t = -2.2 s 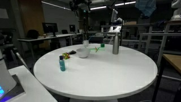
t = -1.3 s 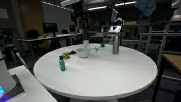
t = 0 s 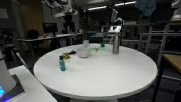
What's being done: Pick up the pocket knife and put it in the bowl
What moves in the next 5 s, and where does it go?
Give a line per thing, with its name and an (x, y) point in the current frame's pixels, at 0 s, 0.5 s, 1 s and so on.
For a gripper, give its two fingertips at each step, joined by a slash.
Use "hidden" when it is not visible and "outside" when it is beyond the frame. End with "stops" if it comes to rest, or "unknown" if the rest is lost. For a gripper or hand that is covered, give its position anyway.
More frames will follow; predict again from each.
gripper: (73, 33)/(67, 33) (73, 33)/(68, 33) (74, 36)/(68, 36) (72, 42)/(67, 41) (71, 46)/(68, 44) (73, 47)/(70, 45) (74, 49)/(71, 47) (73, 50)/(70, 49) (73, 51)/(71, 49) (73, 53)/(71, 52) (73, 54)/(71, 53)

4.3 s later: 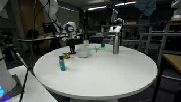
black pocket knife: (72, 52) (72, 52) (72, 52) (73, 53) (72, 52) (72, 49) (74, 47) (75, 45) (76, 45) (78, 46) (80, 47)
gripper: (73, 53)/(71, 51) (73, 54)/(71, 52) (73, 55)/(71, 53) (72, 54)/(71, 53) (72, 53)/(71, 52) (72, 51)/(71, 50) (74, 49)/(72, 48) (75, 47)/(74, 47) (76, 47)/(75, 46) (78, 48)/(77, 47) (79, 49)/(79, 48)

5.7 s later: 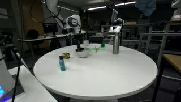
gripper: (79, 51)/(79, 50) (79, 51)/(79, 51) (79, 51)/(79, 51) (79, 52)/(79, 51) (81, 52)/(80, 52) (82, 53)/(81, 52) (82, 54)/(81, 53) (82, 54)/(81, 53) (82, 54)/(81, 54) (83, 53)/(81, 52) (83, 51)/(82, 50)

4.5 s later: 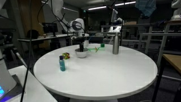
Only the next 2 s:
gripper: (83, 53)/(81, 52) (83, 51)/(82, 50) (84, 45)/(83, 45) (84, 39)/(82, 39) (82, 35)/(80, 35)

